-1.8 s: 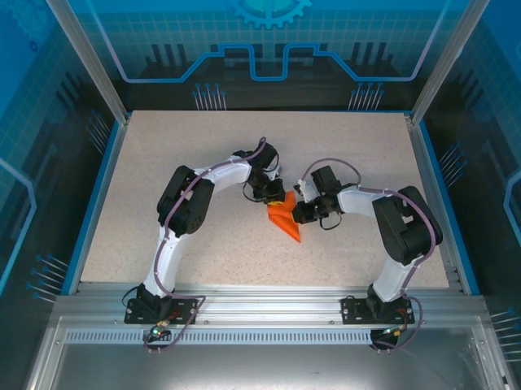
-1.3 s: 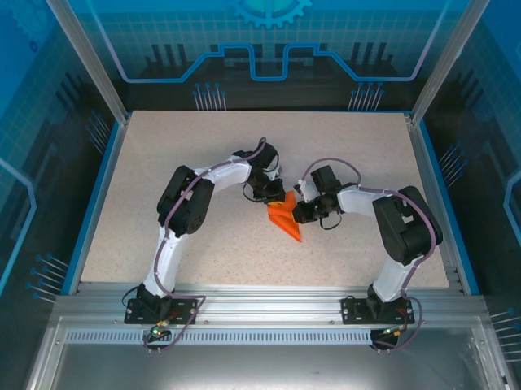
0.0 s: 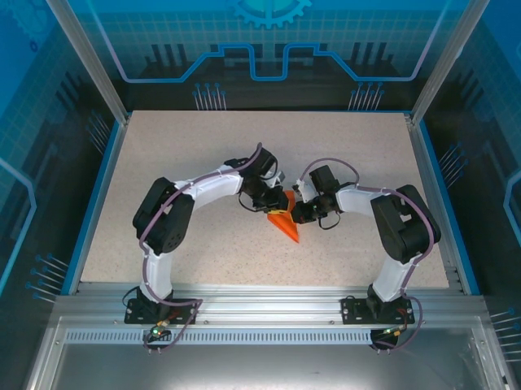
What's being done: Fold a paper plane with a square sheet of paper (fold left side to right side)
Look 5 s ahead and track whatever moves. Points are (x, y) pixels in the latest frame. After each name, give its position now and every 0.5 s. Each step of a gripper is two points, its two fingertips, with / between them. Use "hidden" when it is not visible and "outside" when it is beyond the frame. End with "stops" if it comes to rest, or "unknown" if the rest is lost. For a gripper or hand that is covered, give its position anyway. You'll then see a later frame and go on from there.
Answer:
robot's left gripper: (282, 212)/(286, 211) (278, 223)/(282, 222) stops
robot's right gripper: (292, 219)/(292, 219) (292, 219)/(292, 219) (292, 219)/(292, 219) (288, 218)/(293, 217) (281, 241)/(286, 240) (283, 244)/(288, 243) (287, 247)/(291, 247) (288, 240)/(289, 240) (293, 242)/(293, 242) (290, 236)/(291, 236) (293, 239)/(294, 239)

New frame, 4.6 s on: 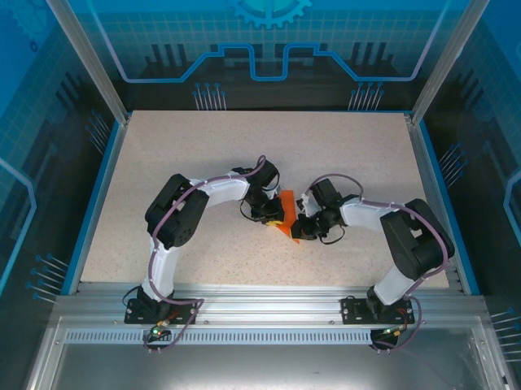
robot's left gripper: (278, 224)/(281, 224) (277, 223)/(281, 222) (282, 229)/(286, 229) (286, 233)/(290, 232) (286, 233)/(289, 233) (284, 232)/(287, 232) (272, 222)/(274, 221) (250, 209)/(254, 208) (274, 225)/(278, 225) (271, 224)/(275, 223) (257, 219)/(261, 219)

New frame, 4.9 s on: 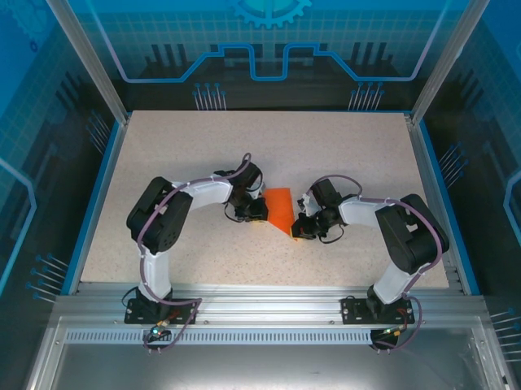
robot's left gripper: (260, 220)/(264, 220) (261, 215)/(265, 215) (277, 223)/(281, 223) (277, 223)/(281, 223) (277, 223)/(280, 223) (277, 223)/(281, 223) (262, 203)/(278, 202) (252, 213)/(268, 208) (272, 212)/(282, 209) stops
robot's right gripper: (293, 237)/(293, 237) (293, 237)/(293, 237) (295, 236)/(295, 236) (294, 232)/(294, 232) (294, 234)/(294, 234) (299, 243)/(299, 243) (294, 215)/(304, 215) (289, 214)/(298, 214) (293, 215)/(304, 214) (286, 233)/(299, 226) (284, 236)/(296, 227)

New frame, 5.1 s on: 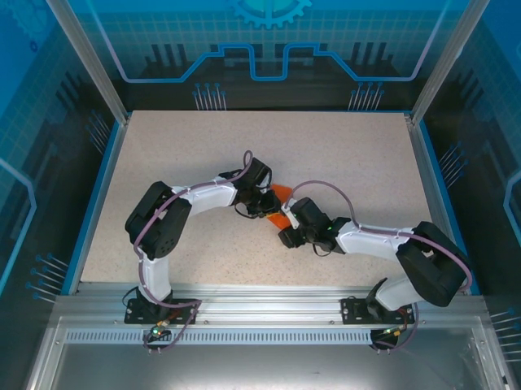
robot's left gripper: (275, 214)/(279, 212) (277, 211)/(279, 211) (277, 211)/(279, 210) (277, 210)/(279, 209) (277, 209)/(279, 208) (269, 204)/(278, 200) (251, 195)/(267, 188) (266, 216)/(274, 213) (277, 213)/(283, 210) stops
robot's right gripper: (284, 234)/(295, 225) (287, 233)/(300, 223) (284, 237)/(298, 224) (280, 230)/(291, 219) (282, 228)/(289, 221) (285, 225)/(286, 224) (286, 222)/(286, 222) (289, 220)/(289, 220) stops

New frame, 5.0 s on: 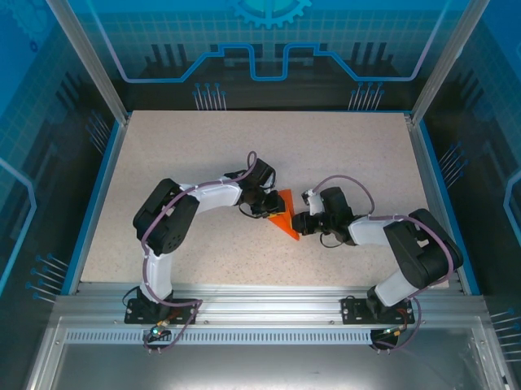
robot's right gripper: (291, 222)/(293, 221) (287, 221)/(292, 220) (289, 221)/(289, 221) (288, 223)/(288, 223) (287, 223)/(287, 223) (286, 223)/(288, 222) (289, 214)/(294, 213) (286, 213)/(290, 213) (286, 212)/(290, 212) (288, 213)/(288, 213) (291, 213)/(291, 213)

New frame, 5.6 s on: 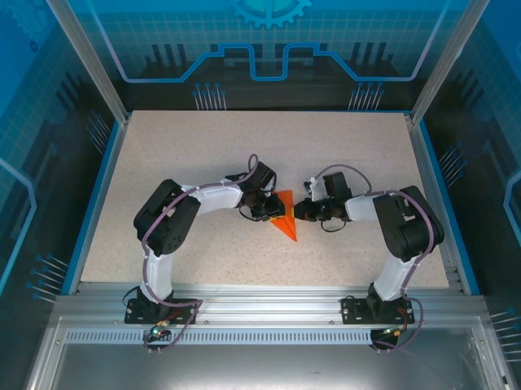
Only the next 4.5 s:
robot's left gripper: (278, 217)/(283, 216) (278, 217)/(283, 216) (279, 213)/(285, 211) (286, 203)/(290, 202) (282, 212)/(286, 210) stops
robot's right gripper: (292, 214)/(292, 214) (293, 214)/(293, 214) (292, 214)/(292, 214) (293, 214)/(293, 214) (293, 215)/(293, 215) (294, 210)/(299, 211) (285, 222)/(288, 223) (288, 230)/(291, 231) (291, 234)/(293, 235) (296, 241)/(299, 241)

